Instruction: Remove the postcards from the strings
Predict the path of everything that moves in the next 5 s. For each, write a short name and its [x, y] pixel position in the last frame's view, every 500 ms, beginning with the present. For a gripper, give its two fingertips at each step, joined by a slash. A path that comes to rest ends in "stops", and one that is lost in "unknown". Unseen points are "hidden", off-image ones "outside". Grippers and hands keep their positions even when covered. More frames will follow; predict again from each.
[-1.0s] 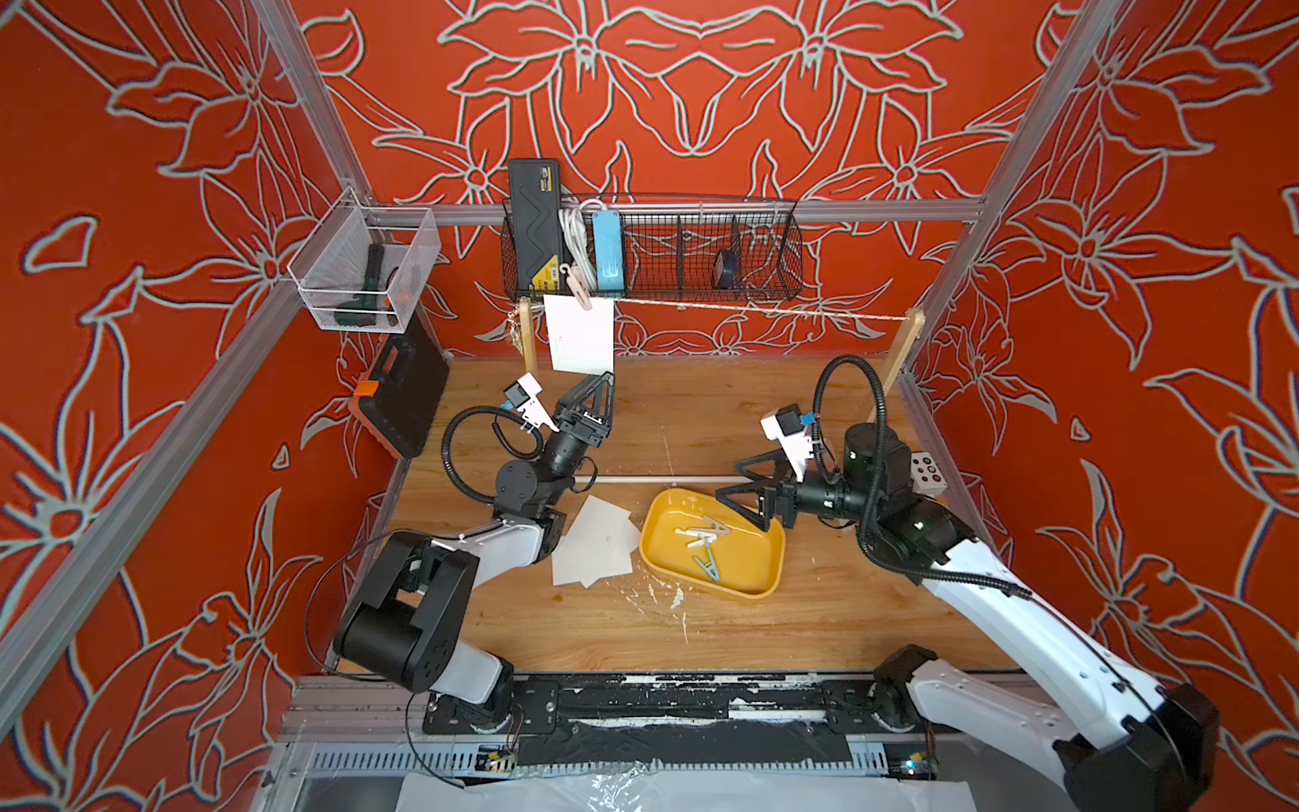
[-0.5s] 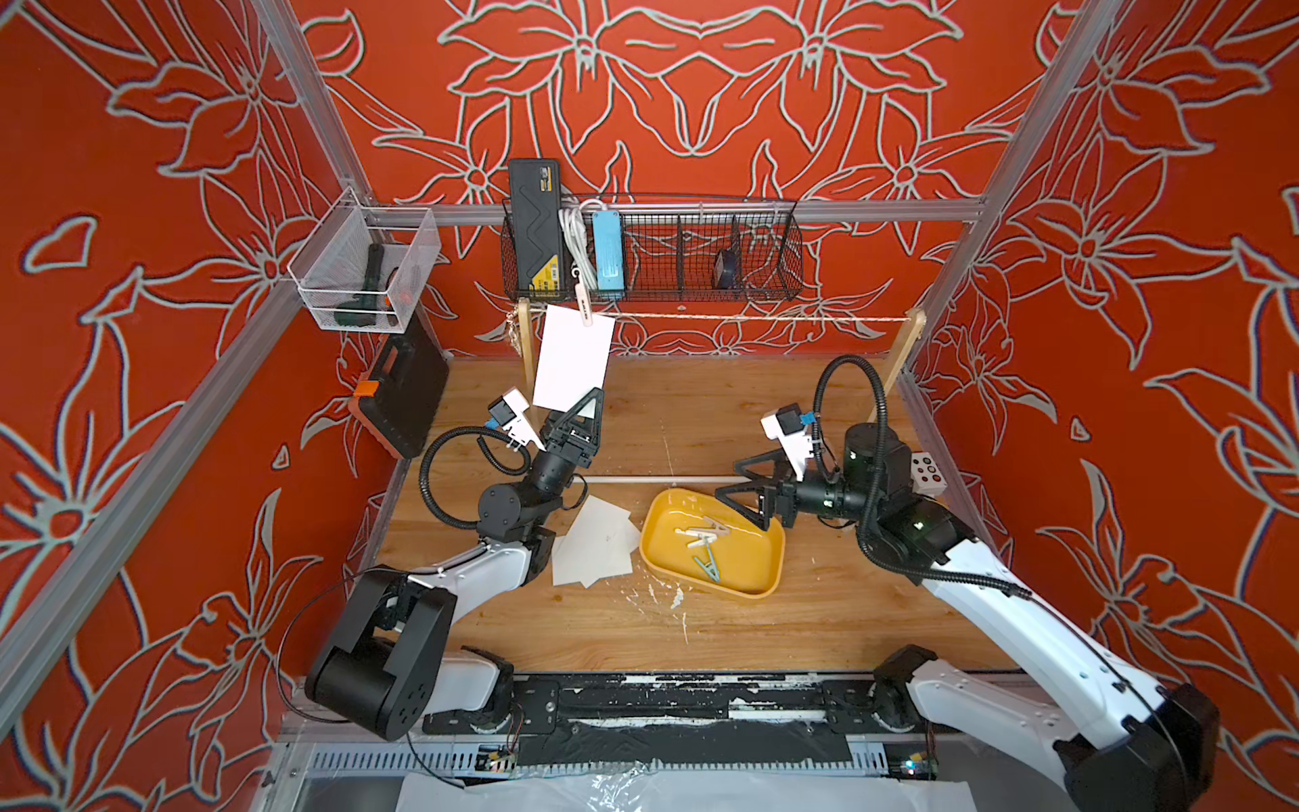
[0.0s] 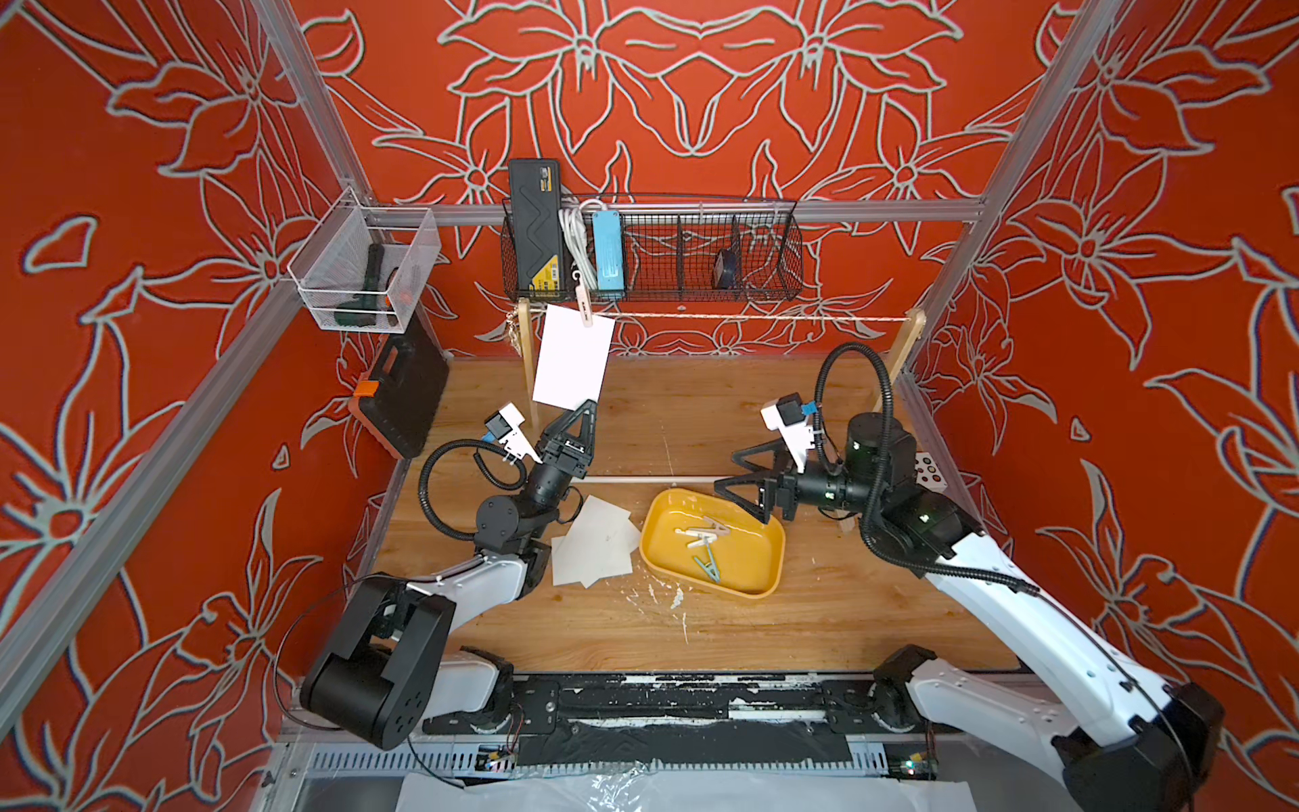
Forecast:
white postcard: [572, 359] [567, 358] [568, 359] [570, 361] [570, 361] [570, 363] [572, 363] [572, 363] [574, 363] [576, 375] [573, 395]
robot's right gripper: [715, 485]/[731, 459] [707, 471]/[724, 444] [669, 346]/[687, 320] [611, 306]/[633, 291] [584, 300]/[604, 287] [567, 301]/[581, 290] [568, 297]/[575, 289] [570, 295]/[575, 290] [570, 292]/[575, 288] [571, 289]/[577, 285] [578, 280]/[584, 276]

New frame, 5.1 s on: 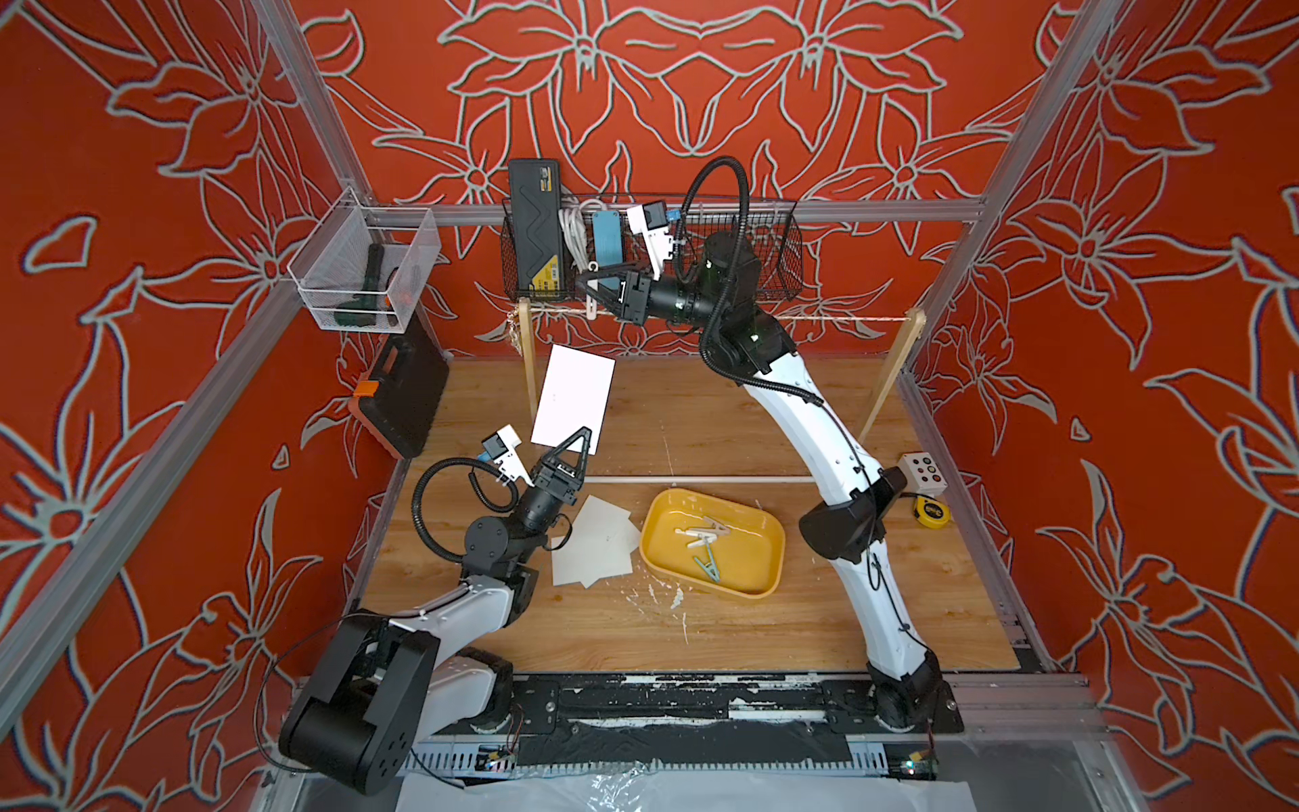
white postcard: [572, 400] [574, 419] [575, 439] [577, 461] [582, 492] [588, 524] stops
pale pink clothespin: [591, 296] [611, 293] [631, 291] [654, 305] [685, 389] [716, 472] [720, 508] [717, 532] [718, 545] stops
robot's left gripper: [587, 430]/[588, 430] [584, 453]/[585, 453] [583, 466]/[584, 466] [592, 492]/[592, 491] [595, 521]/[595, 520] [590, 549]/[601, 539] [581, 559]/[598, 538] [582, 577]/[599, 552] [581, 563]/[604, 541] [555, 515]/[593, 500] [487, 496]/[535, 474]
robot's right gripper: [580, 277]/[585, 273] [588, 268]/[595, 264] [605, 256]/[613, 251] [642, 285]/[650, 277] [681, 393]/[689, 383] [705, 467]/[714, 458] [706, 513]/[715, 506] [704, 518]/[715, 513] [707, 519]/[739, 504] [789, 486]/[839, 482] [884, 490]/[942, 513]

